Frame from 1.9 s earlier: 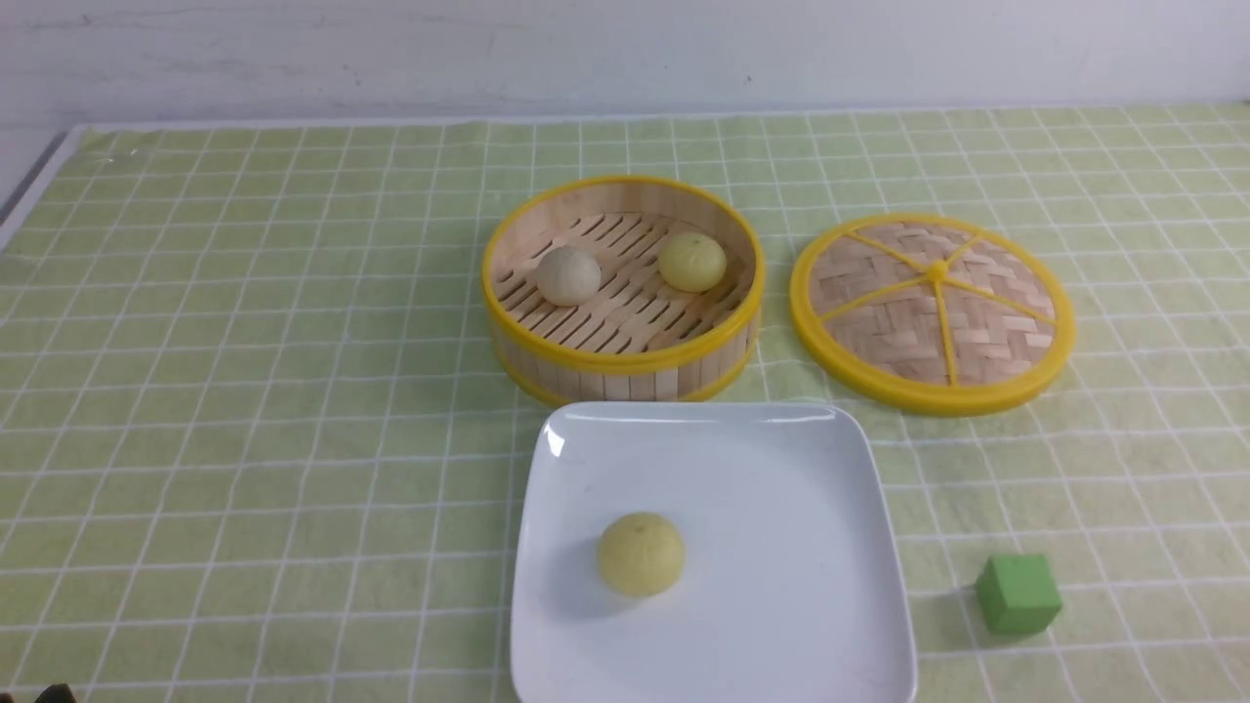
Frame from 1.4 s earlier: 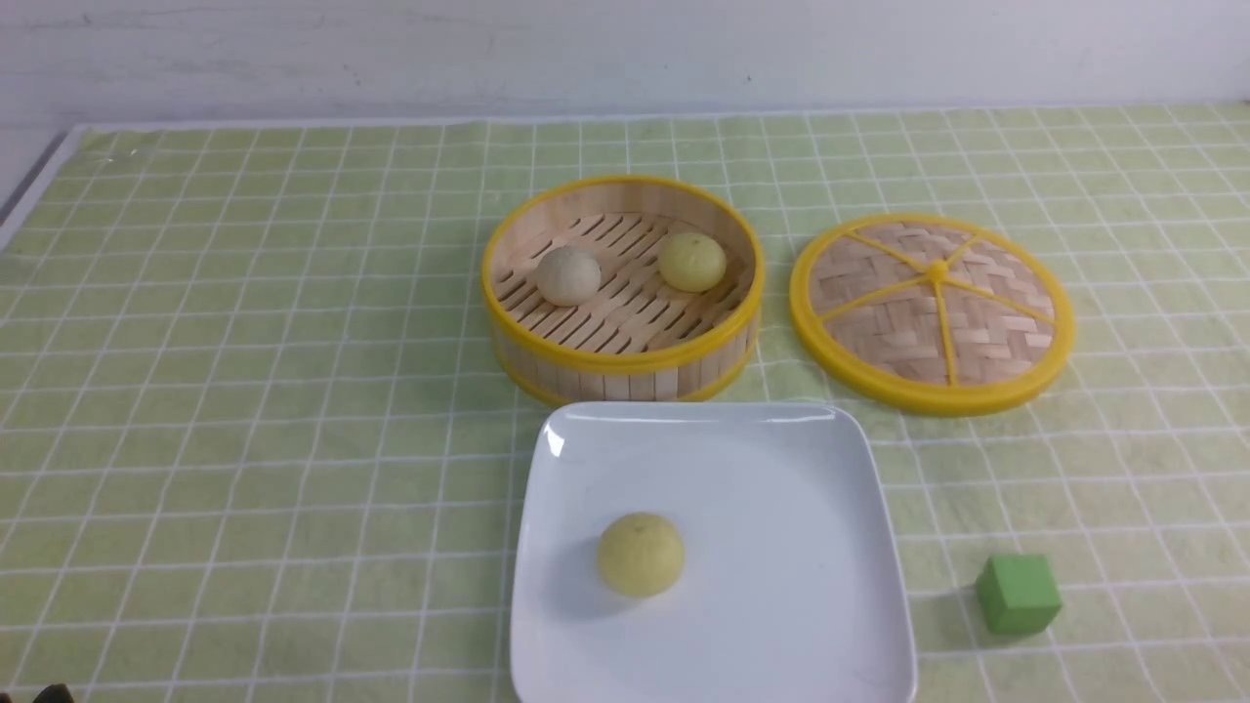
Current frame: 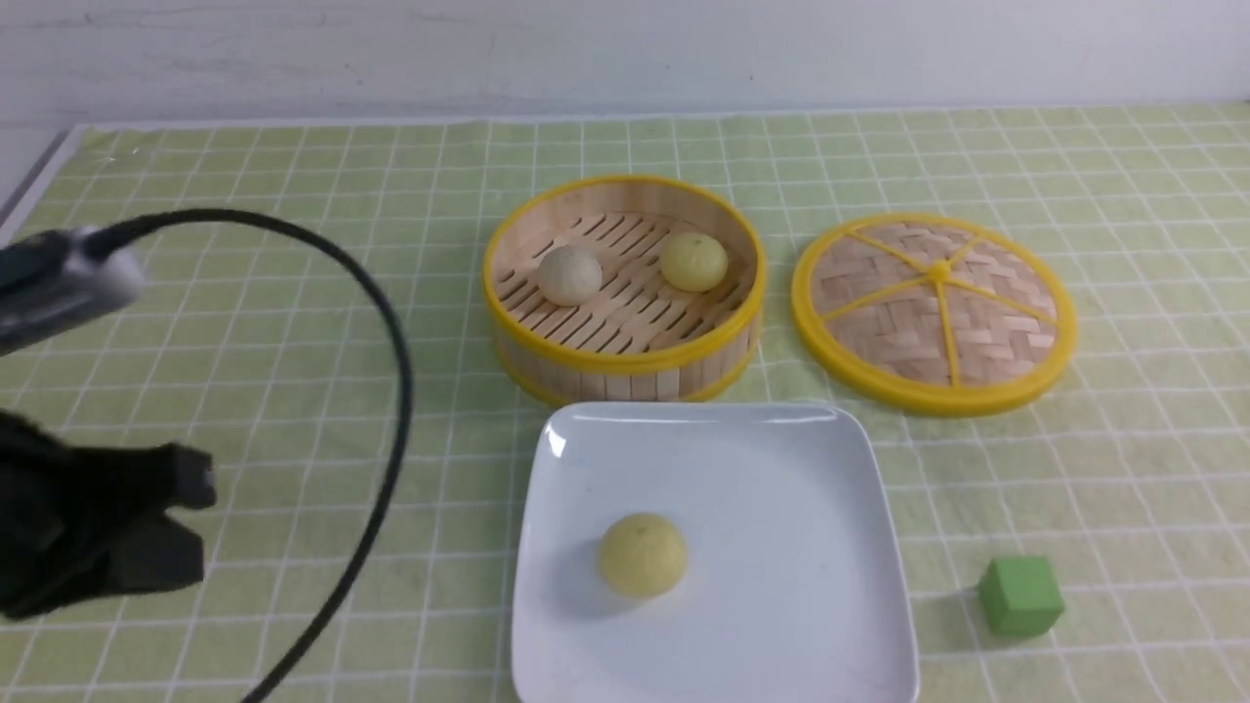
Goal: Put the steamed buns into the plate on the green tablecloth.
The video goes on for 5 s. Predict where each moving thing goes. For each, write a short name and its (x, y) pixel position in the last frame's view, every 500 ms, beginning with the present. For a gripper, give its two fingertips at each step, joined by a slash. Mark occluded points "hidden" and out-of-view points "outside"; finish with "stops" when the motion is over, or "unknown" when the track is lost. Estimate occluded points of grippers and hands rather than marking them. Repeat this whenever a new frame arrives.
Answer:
grey-white steamed bun: (566, 275) (566, 275) (566, 275) (566, 275) (618, 263) (709, 476) (724, 499) stops
robot's left gripper: (178, 568)/(178, 568) (418, 368)/(420, 368) (524, 235)/(584, 244) (558, 274)/(596, 281) (606, 180)/(611, 180) (687, 463)/(729, 470) (586, 206)/(604, 208) (259, 309)/(260, 309) (229, 349)/(231, 349) stops
robot's right gripper: outside (1241, 548)/(1248, 547) (1177, 532)/(1200, 532) (1176, 530)/(1201, 530) (1180, 532)/(1209, 531) (1175, 524)/(1209, 523) (1122, 641)/(1140, 635) (843, 439)/(845, 438) (669, 244)/(715, 218) (686, 279)/(726, 257) (764, 182)/(767, 180)

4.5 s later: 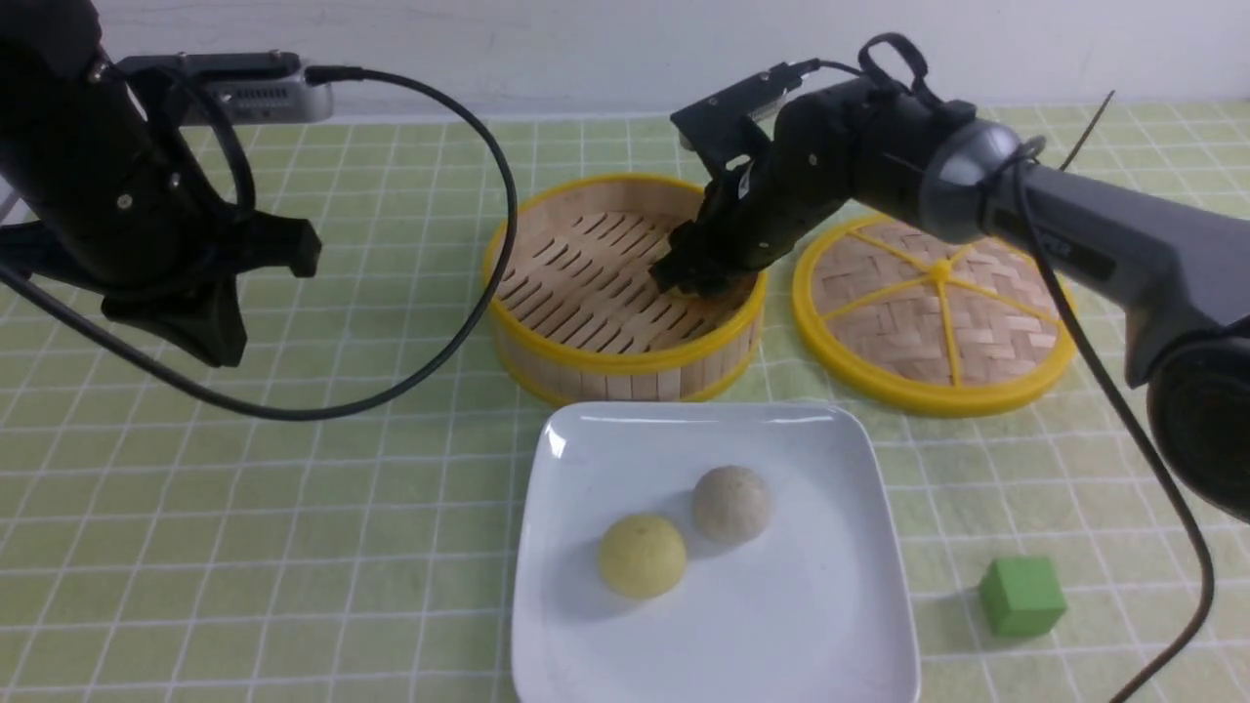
yellow steamed bun: hidden hidden (846, 298) (831, 410) (815, 523) (803, 613) stops
robot's left gripper: (228, 349)/(232, 349) (227, 349)/(233, 349) (227, 342)/(235, 342) (245, 318)/(257, 317) (244, 316)/(260, 314) (237, 318)/(254, 316) (225, 330)/(225, 330) (222, 313)/(222, 313) (214, 312)/(216, 312) (211, 310)/(215, 310) (103, 230)/(111, 229)
robot's right gripper: (686, 279)/(726, 257) (764, 182)/(767, 180) (854, 417)/(857, 416) (779, 605)/(815, 583) (846, 484)/(901, 448) (1195, 440)/(1195, 440) outside outside outside outside outside

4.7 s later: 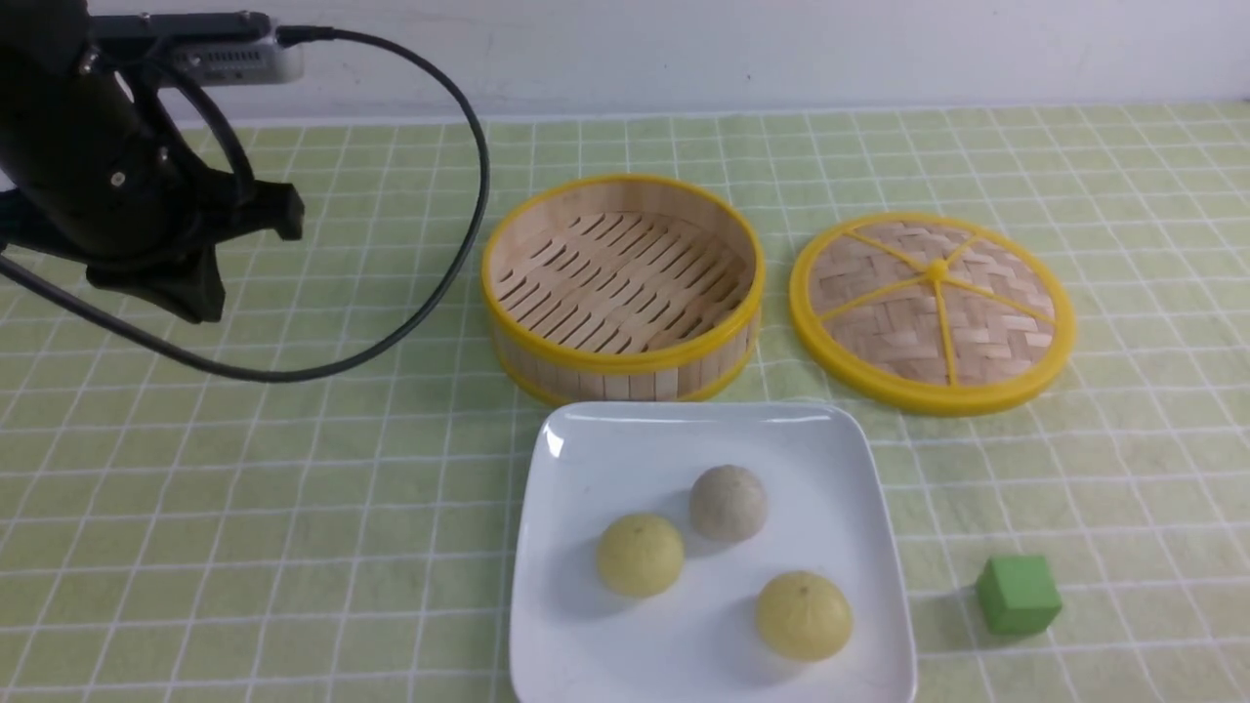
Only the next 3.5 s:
robot's left gripper: (205, 302)/(211, 302) outside (192, 570)/(195, 570) (171, 514)/(175, 514) (97, 615)/(104, 615) outside stops

